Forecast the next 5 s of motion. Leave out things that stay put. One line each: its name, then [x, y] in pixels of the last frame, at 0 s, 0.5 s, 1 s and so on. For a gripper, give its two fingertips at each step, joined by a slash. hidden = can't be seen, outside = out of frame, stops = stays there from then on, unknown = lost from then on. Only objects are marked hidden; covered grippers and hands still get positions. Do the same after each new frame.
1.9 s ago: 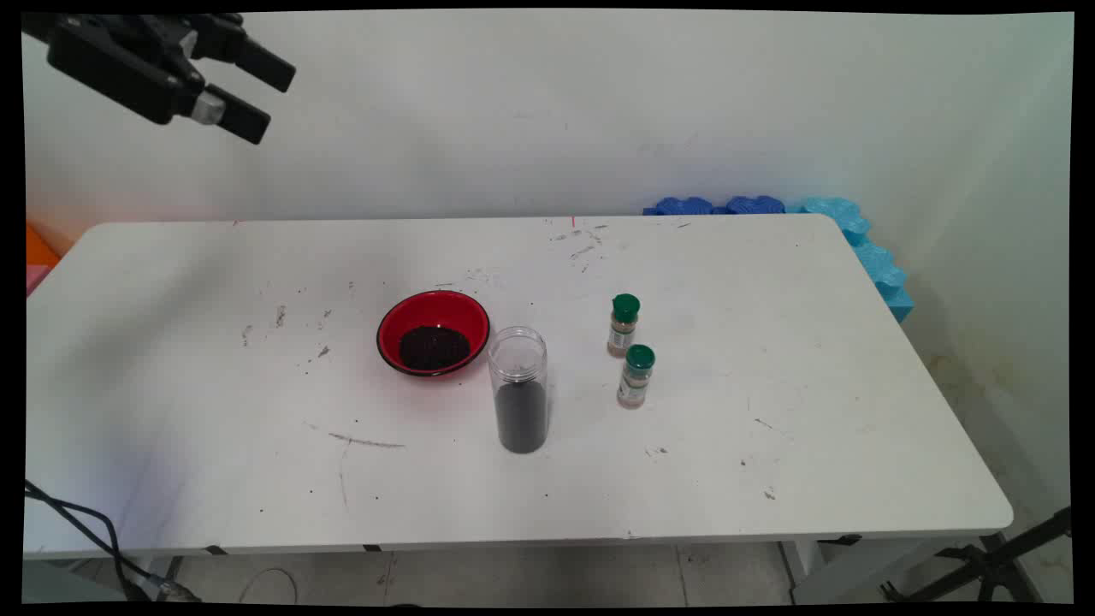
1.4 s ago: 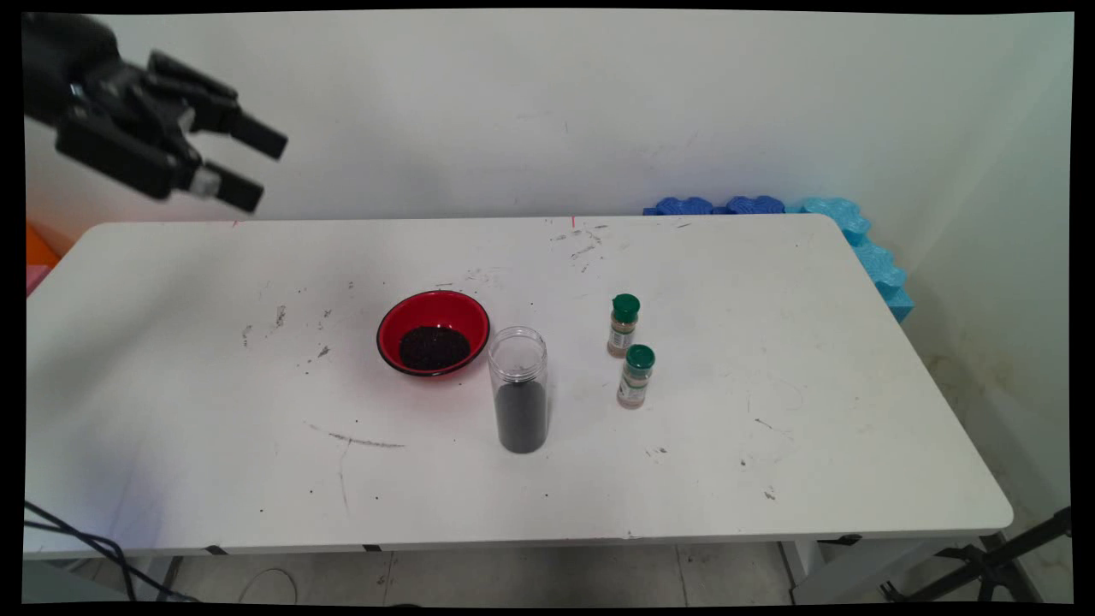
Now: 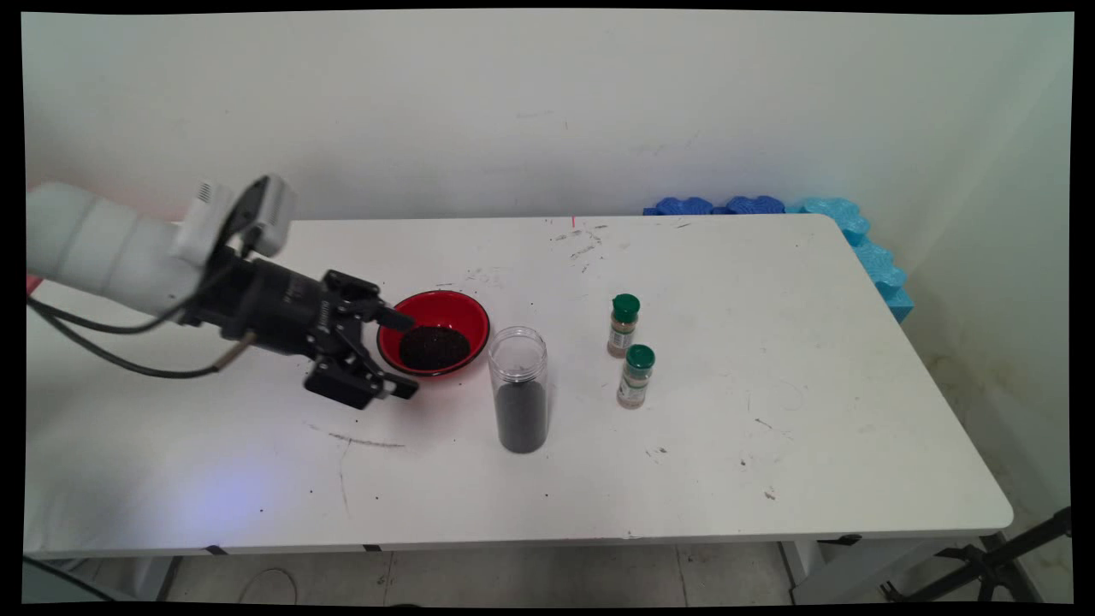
clear jar of black grains: [520, 390] [520, 390] [520, 390] [520, 390] [522, 392] [509, 383] [478, 345] [437, 303] [404, 279] [397, 280] [390, 289]
black two-finger gripper: [414, 392]/[411, 325] [461, 406]/[454, 341] [493, 412]/[486, 349] [512, 416]/[508, 353] [525, 411]/[521, 361] [517, 401]/[513, 353] [482, 365]/[483, 318] [439, 318]/[442, 275] [407, 287]/[407, 252] [400, 279]/[397, 253] [399, 275]/[390, 272]

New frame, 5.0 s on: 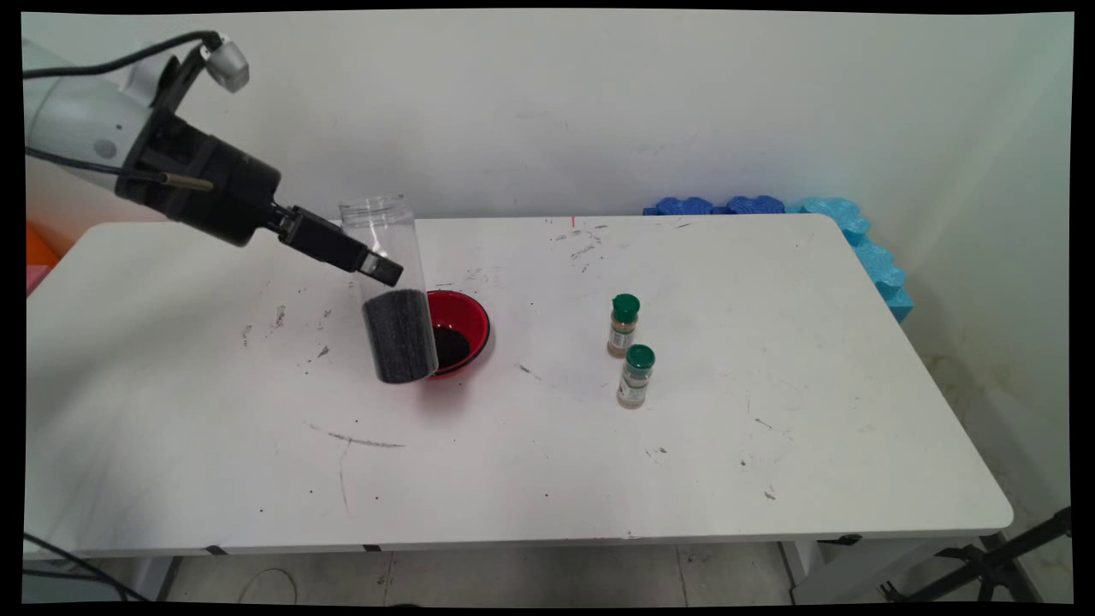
clear jar of black grains: [390, 289] [398, 309] [408, 321] [423, 320] [436, 317] [446, 309] [454, 295] [461, 280] [469, 269] [475, 259] [479, 252]
black two-finger gripper: [399, 275]/[390, 272] [405, 288]/[391, 296] [415, 292]/[395, 311] [429, 281]/[403, 314] [440, 272]/[411, 316] [446, 265]/[419, 318] [450, 257]/[426, 312] [455, 244]/[437, 300] [460, 236]/[447, 293] [465, 228]/[456, 286] [468, 222]/[460, 281]

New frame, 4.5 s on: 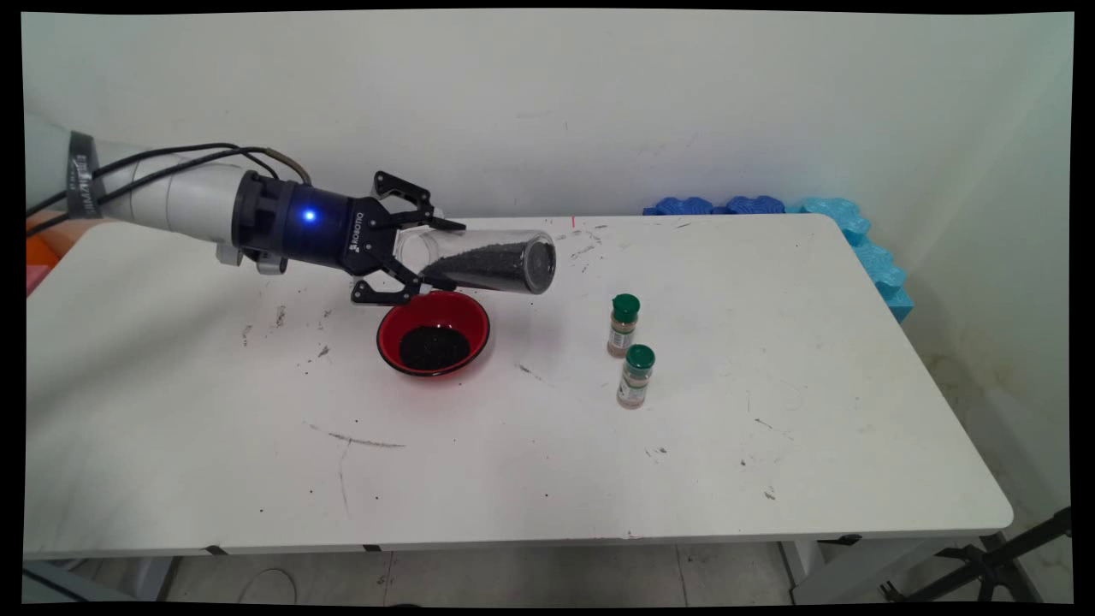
clear jar of black grains: [476, 258] [480, 252] [484, 246] [483, 248] [482, 251] [481, 255] [476, 267] [470, 280] [464, 292] [457, 297] [453, 291]
black two-finger gripper: [465, 228]/[457, 286] [468, 222]/[460, 281] [470, 216]/[463, 276] [471, 218]/[463, 277] [471, 220]/[463, 279] [471, 222]/[462, 281] [467, 233]/[454, 289] [463, 244]/[445, 297] [460, 254]/[437, 304] [457, 258]/[432, 299] [457, 258]/[436, 286]

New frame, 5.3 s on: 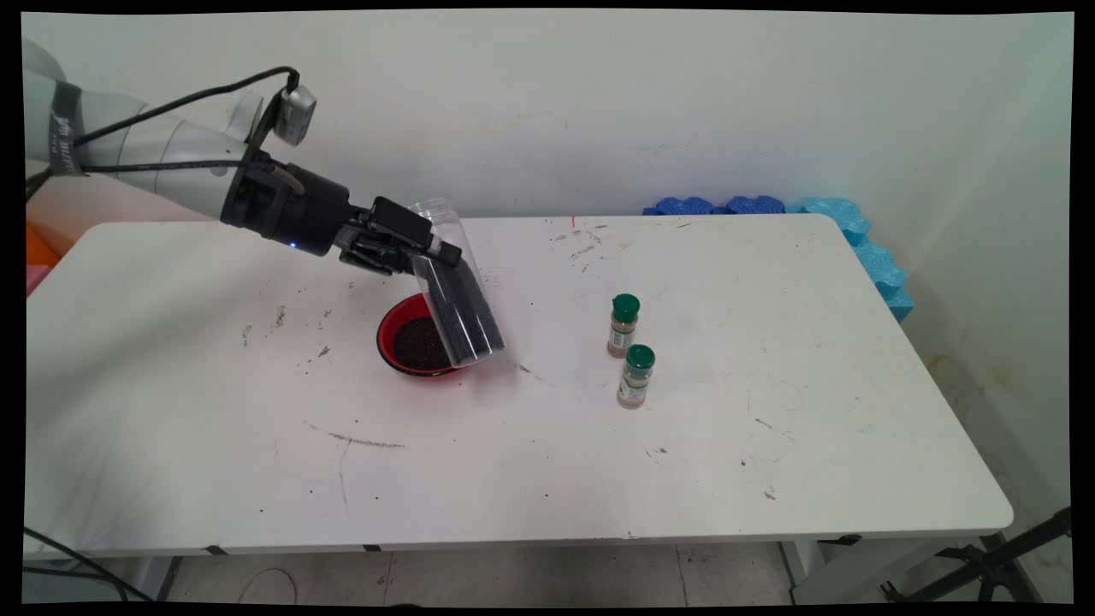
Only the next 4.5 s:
clear jar of black grains: [452, 282] [455, 273] [455, 268] [456, 264] [468, 239] [483, 247] [498, 282] [513, 317] [529, 345] [542, 363]
black two-finger gripper: [459, 257]/[441, 275] [461, 261]/[448, 256] [461, 268]/[454, 242] [460, 273]/[458, 237] [473, 250]/[468, 215] [491, 258]/[481, 224] [507, 294]/[496, 259] [523, 331]/[511, 293] [539, 360]/[529, 320] [553, 376]/[542, 335]

